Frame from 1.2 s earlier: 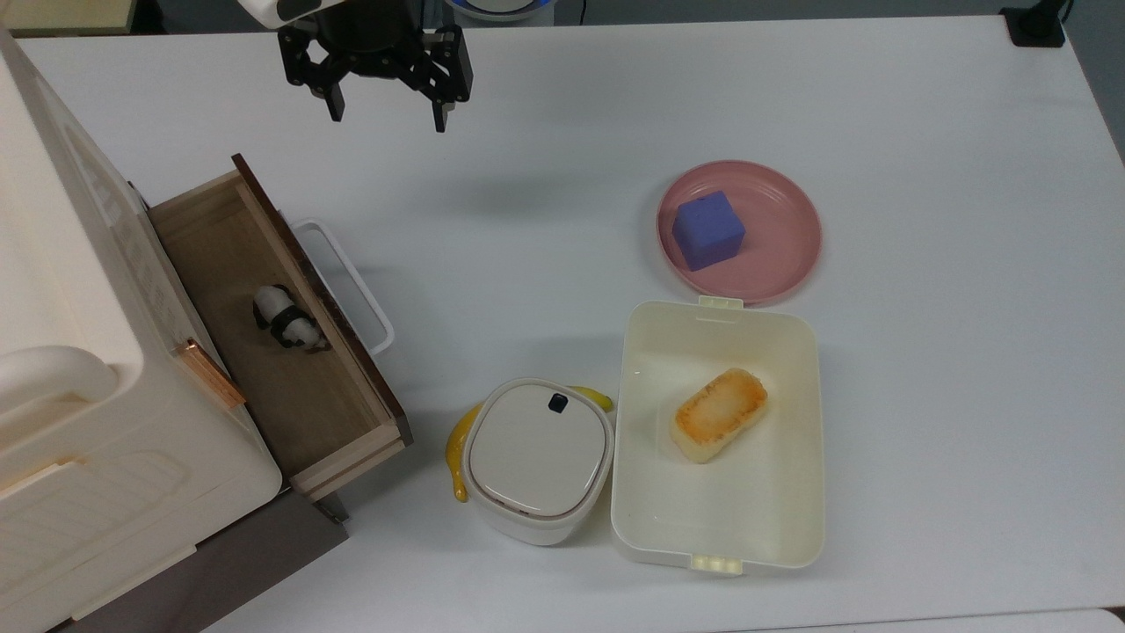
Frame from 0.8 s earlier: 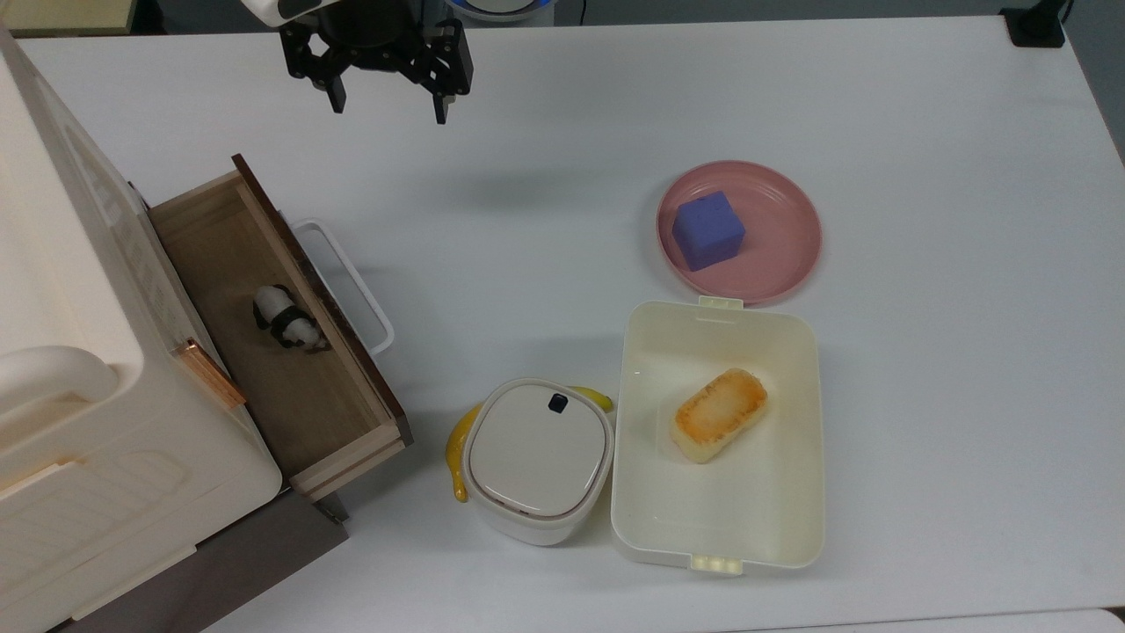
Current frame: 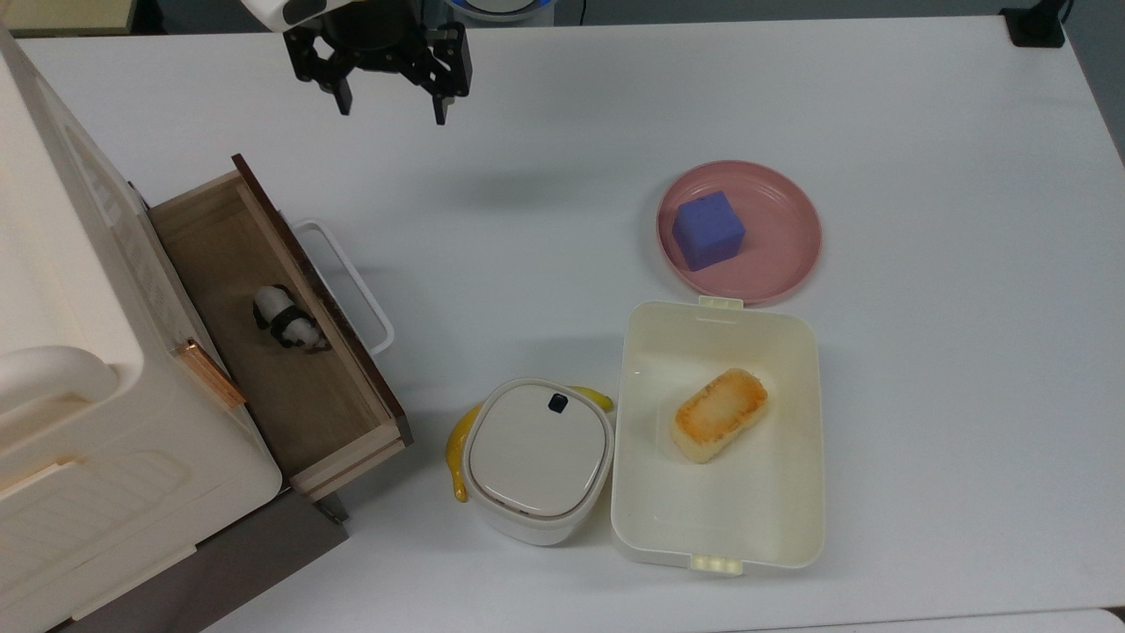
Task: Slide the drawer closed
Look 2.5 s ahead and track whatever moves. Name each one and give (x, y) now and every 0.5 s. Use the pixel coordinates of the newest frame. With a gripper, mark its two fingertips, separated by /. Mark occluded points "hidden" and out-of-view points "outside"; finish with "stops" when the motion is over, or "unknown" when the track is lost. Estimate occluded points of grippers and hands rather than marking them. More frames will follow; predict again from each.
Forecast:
wooden drawer with white handle: (271, 334) (271, 334) (271, 334) (211, 362) (190, 372) (188, 373)
gripper: (352, 113)/(439, 120) (421, 153)/(428, 155) (411, 269)/(414, 272) (317, 319)/(321, 323) (302, 312)/(308, 318) (378, 153)/(447, 161)

